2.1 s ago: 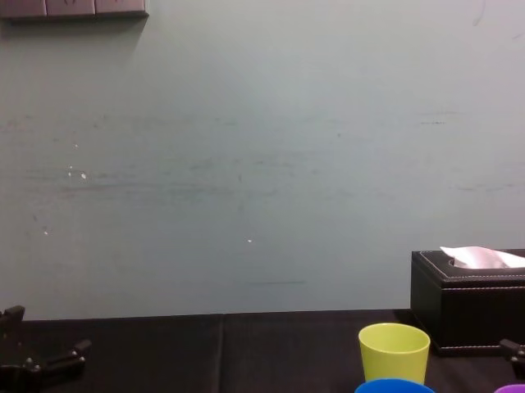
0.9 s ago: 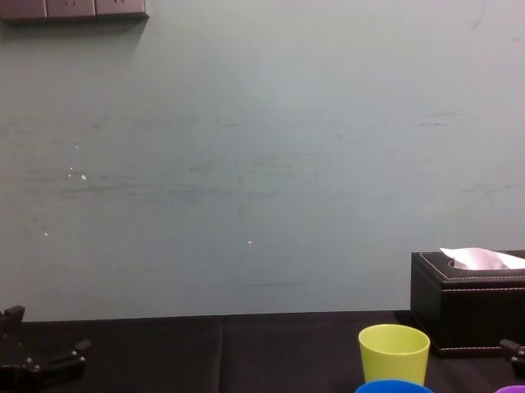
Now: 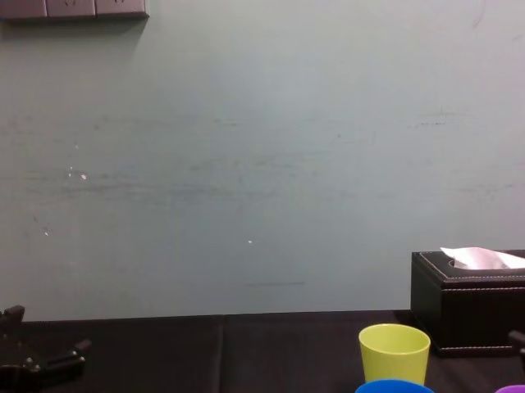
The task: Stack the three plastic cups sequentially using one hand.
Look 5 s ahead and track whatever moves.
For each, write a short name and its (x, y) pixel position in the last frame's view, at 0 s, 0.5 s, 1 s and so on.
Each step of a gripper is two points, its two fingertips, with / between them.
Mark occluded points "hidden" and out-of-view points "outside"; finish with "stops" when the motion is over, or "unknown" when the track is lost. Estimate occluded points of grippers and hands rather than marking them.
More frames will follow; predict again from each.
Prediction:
purple plastic cup: (513, 391) (513, 391) (513, 391) (513, 391) (513, 391) (513, 391) (513, 391) (512, 391) (509, 389) (507, 386) (473, 352)

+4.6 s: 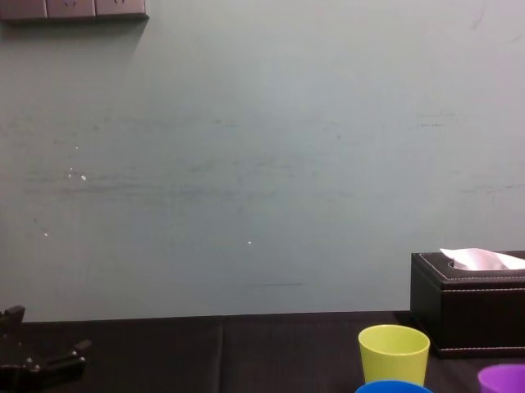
purple plastic cup: (507, 385) (465, 343) (422, 302) (394, 283) (390, 299) (390, 316) (390, 332) (391, 340) (391, 349) (391, 354) (391, 354)
right gripper: outside outside outside (356, 262)/(401, 246) (352, 282)/(397, 265) (352, 300)/(397, 282) (354, 317)/(399, 297) (354, 314)/(402, 293) (353, 311)/(405, 289) (388, 311)/(442, 288) (441, 314)/(495, 291)

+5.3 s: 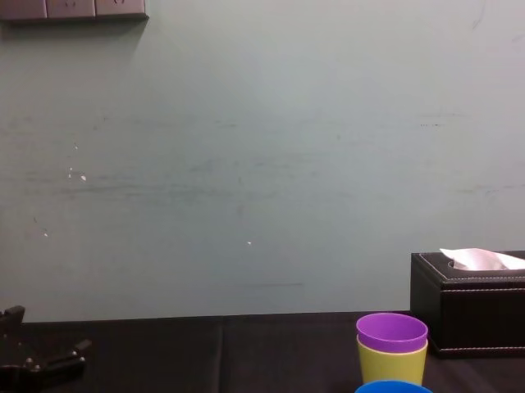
blue plastic cup: (394, 390) (394, 390) (394, 390) (394, 390) (394, 390) (391, 389) (392, 389) (395, 364) (401, 302) (397, 269) (394, 277)
right gripper: outside outside outside outside (363, 391)/(412, 389) (351, 391)/(400, 387) (352, 391)/(398, 388) (355, 363)/(402, 355) (359, 288)/(412, 271) (358, 249)/(410, 232) (357, 259)/(405, 242)

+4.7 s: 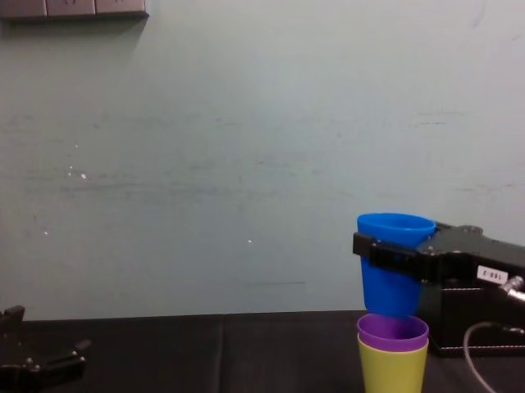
blue plastic cup: (394, 263) (394, 286) (394, 302) (392, 316) (391, 331) (392, 342) stops
right gripper: (356, 243)/(405, 228) (357, 269)/(405, 252) (356, 285)/(402, 265) (355, 299)/(399, 277) (353, 313)/(395, 288) (356, 308)/(405, 281) (397, 294)/(454, 270) (456, 302)/(518, 278) (473, 324)/(523, 302) stops

